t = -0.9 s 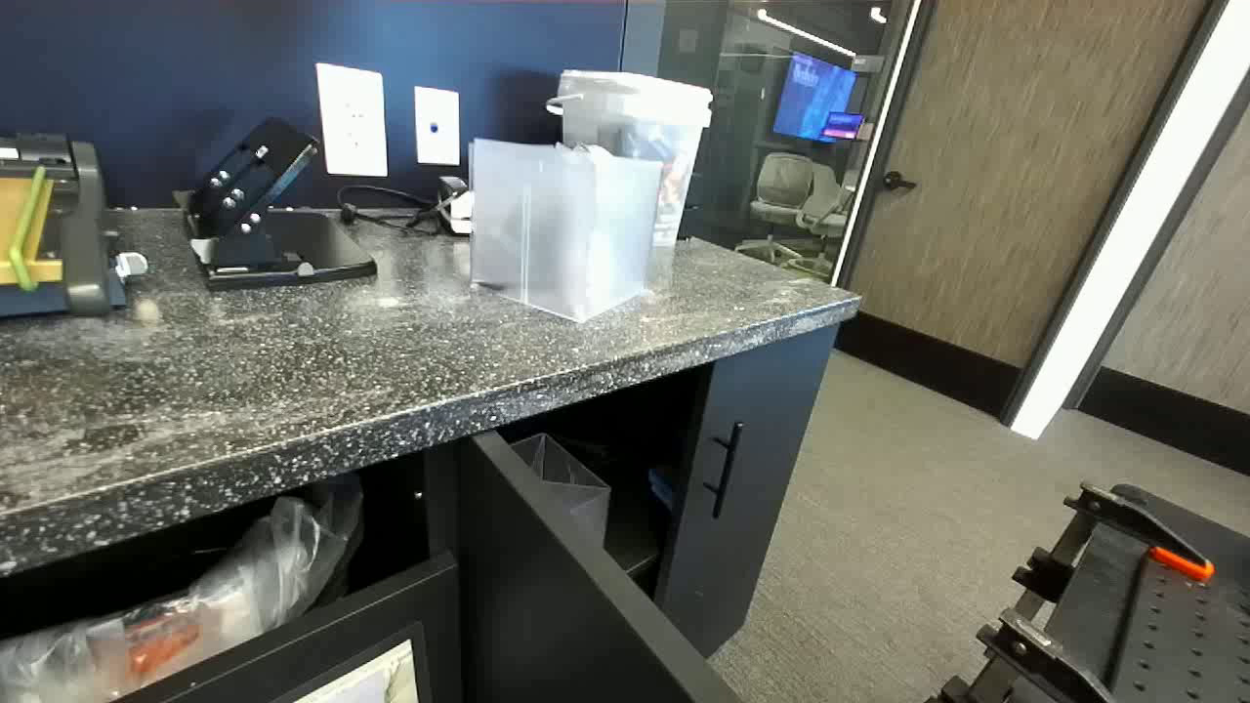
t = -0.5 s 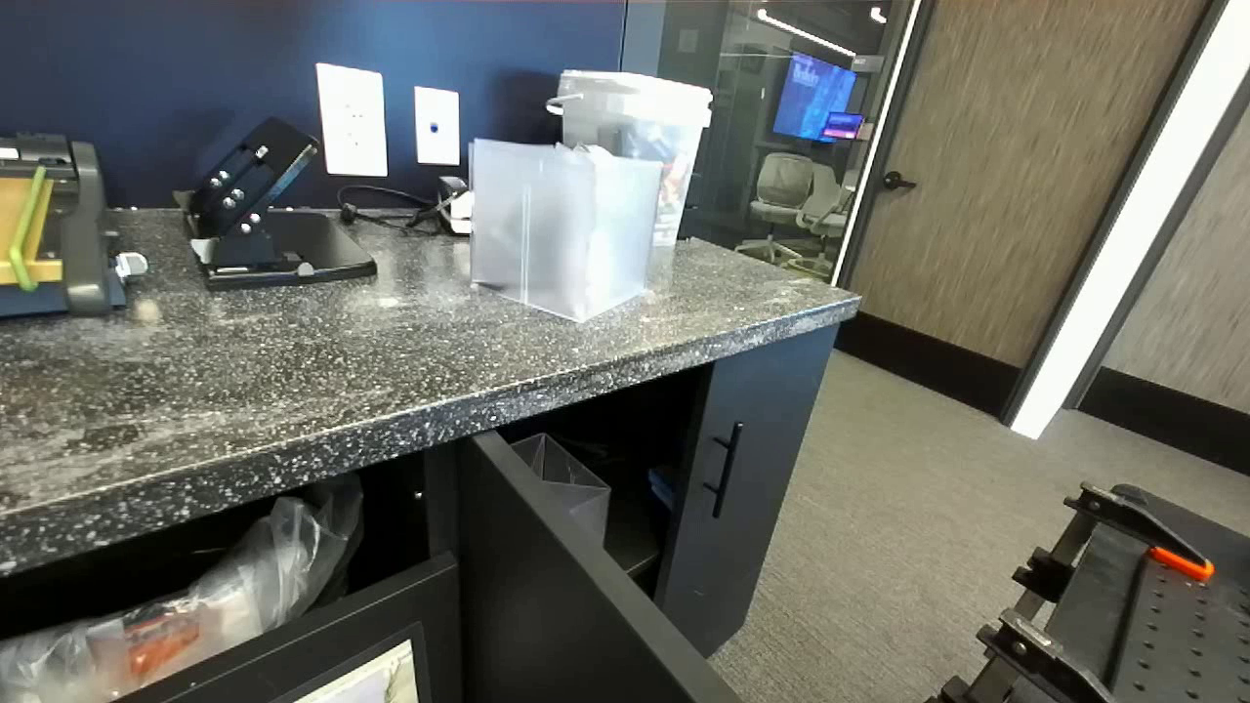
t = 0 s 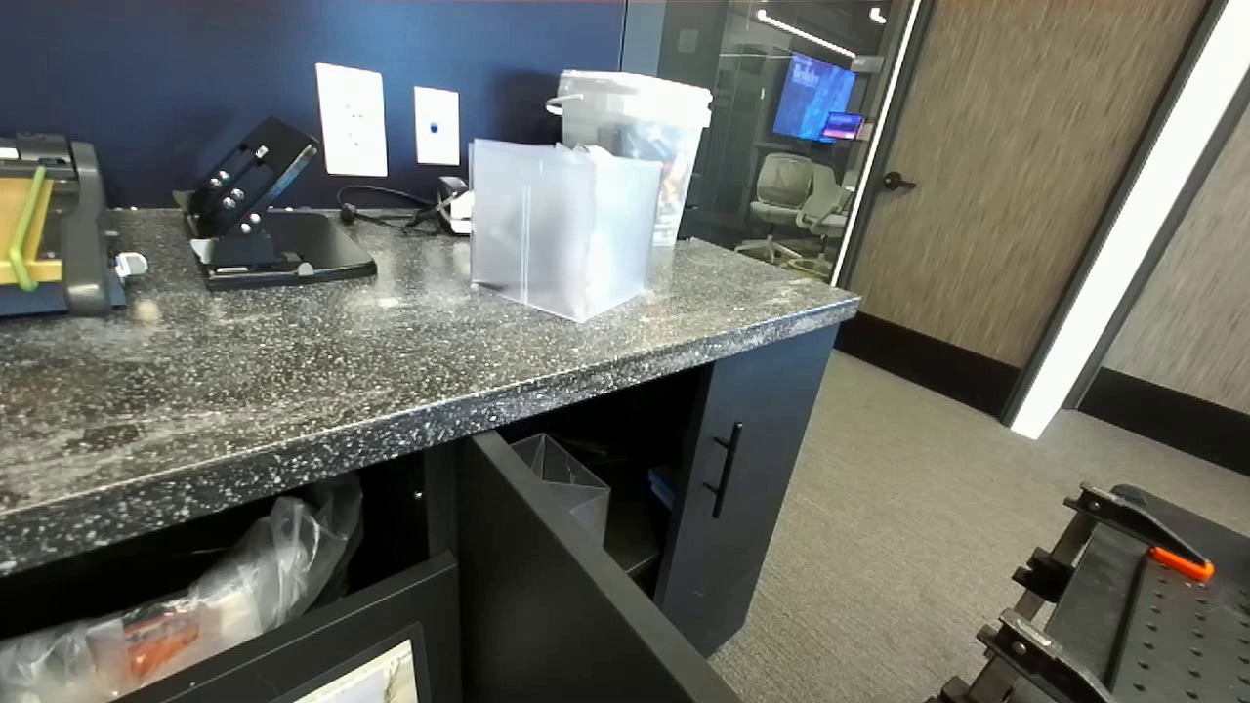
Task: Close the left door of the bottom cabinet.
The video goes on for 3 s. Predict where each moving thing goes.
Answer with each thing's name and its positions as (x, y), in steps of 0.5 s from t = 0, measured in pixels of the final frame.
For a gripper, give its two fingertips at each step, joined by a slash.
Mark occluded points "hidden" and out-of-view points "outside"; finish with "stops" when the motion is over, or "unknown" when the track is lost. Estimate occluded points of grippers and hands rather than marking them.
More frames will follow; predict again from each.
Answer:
black cabinet door: (566, 637) (566, 637) (566, 637) (566, 637) (571, 635) (605, 625) (631, 617)
gripper: outside (963, 142)/(868, 52) (662, 292)/(508, 230) (500, 538)/(295, 542) (530, 623)/(336, 636) (624, 642)/(472, 652) (711, 542)/(600, 539)

